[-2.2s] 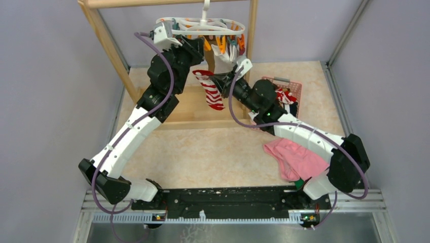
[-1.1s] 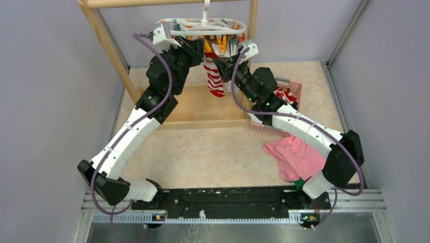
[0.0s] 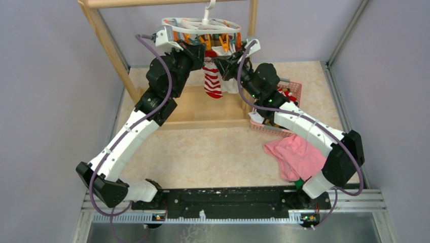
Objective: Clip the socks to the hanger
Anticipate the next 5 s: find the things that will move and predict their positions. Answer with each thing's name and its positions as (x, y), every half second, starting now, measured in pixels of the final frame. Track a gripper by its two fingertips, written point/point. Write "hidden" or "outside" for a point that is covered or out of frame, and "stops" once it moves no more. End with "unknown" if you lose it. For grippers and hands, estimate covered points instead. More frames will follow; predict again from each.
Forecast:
red and white striped sock: (212, 75) (212, 79) (216, 86) (220, 101) (225, 117) (228, 129) (228, 129) (225, 126) (216, 123) (210, 121) (211, 120)
robot's left gripper: (204, 44)/(204, 44) (200, 53)/(204, 52) (193, 69)/(210, 77) (203, 85)/(216, 105) (208, 105)/(217, 122) (216, 110)/(222, 122) (219, 116)/(221, 120) (215, 114)/(215, 114) (210, 114)/(210, 114) (207, 111)/(207, 111) (208, 109)/(208, 109)
robot's right gripper: (212, 58)/(213, 57) (211, 60)/(212, 60) (216, 70)/(217, 69) (219, 88)/(220, 87) (221, 112)/(221, 111) (221, 118)/(221, 116) (221, 119)/(221, 117) (221, 123)/(222, 109) (212, 140)/(214, 121) (205, 130)/(211, 116) (205, 124)/(210, 116)

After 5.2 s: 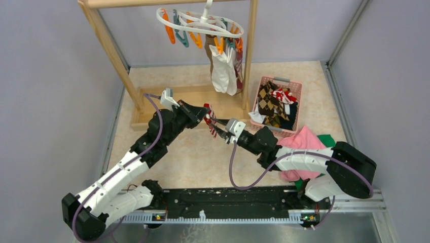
red and white striped sock: (211, 120) (211, 121) (211, 121) (211, 128) (214, 135) (218, 135) (219, 129) (219, 125) (220, 124) stops
robot's left gripper: (208, 109)/(208, 109) (208, 110)/(208, 110) (209, 110)/(209, 110) (210, 110)/(210, 110) (202, 110)/(213, 108) (197, 104)/(212, 117) (199, 57)/(216, 65) (187, 45)/(199, 46) (191, 44)/(202, 45) (186, 35)/(198, 37) (184, 35)/(197, 37)
robot's right gripper: (207, 121)/(209, 118) (208, 125)/(210, 119) (206, 126)/(210, 118) (208, 121)/(208, 121) (211, 130)/(211, 129) (217, 128)/(218, 128) (220, 122)/(220, 122) (221, 116)/(221, 115) stops

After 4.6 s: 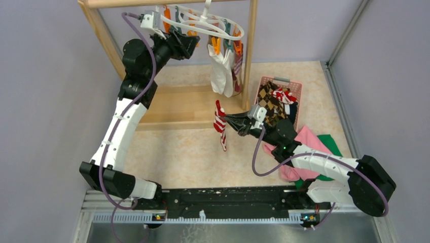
red and white striped sock: (220, 123) (223, 121) (223, 120) (223, 120) (223, 119) (214, 101) (206, 85) (202, 74) (202, 70) stops
robot's left gripper: (185, 35)/(197, 36) (185, 35)/(198, 36) (189, 34)/(201, 35) (190, 31)/(199, 32) (195, 30)/(196, 30) (198, 30)/(200, 30) stops
robot's right gripper: (221, 115)/(221, 114) (223, 112)/(224, 111) (224, 111)/(225, 110) (225, 111)/(225, 110) (225, 111)/(225, 110) (215, 93)/(215, 92) (202, 74)/(203, 74) (200, 62)/(200, 61) (199, 59)/(200, 59) (199, 57)/(200, 57) (198, 55)/(198, 54)

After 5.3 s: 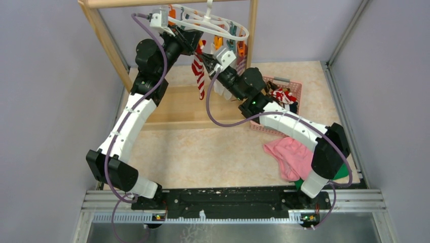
red and white striped sock: (199, 68) (205, 67) (206, 66) (205, 66) (205, 67) (208, 66) (207, 66) stops
robot's left gripper: (199, 30)/(201, 31) (199, 31)/(201, 31) (200, 31)/(202, 31) (200, 31)/(202, 31) (197, 32)/(207, 32) (192, 39)/(206, 41) (189, 72)/(204, 81) (195, 115)/(206, 123) (189, 111)/(203, 120) (187, 123)/(201, 132) (187, 123)/(201, 132)
robot's right gripper: (197, 53)/(198, 53) (201, 53)/(202, 53) (201, 53)/(202, 53) (201, 49)/(202, 49) (201, 49)/(202, 48) (208, 57)/(213, 53) (219, 73)/(234, 57) (229, 103)/(242, 88) (263, 100)/(280, 97) (279, 93)/(287, 95) (275, 93)/(282, 94)

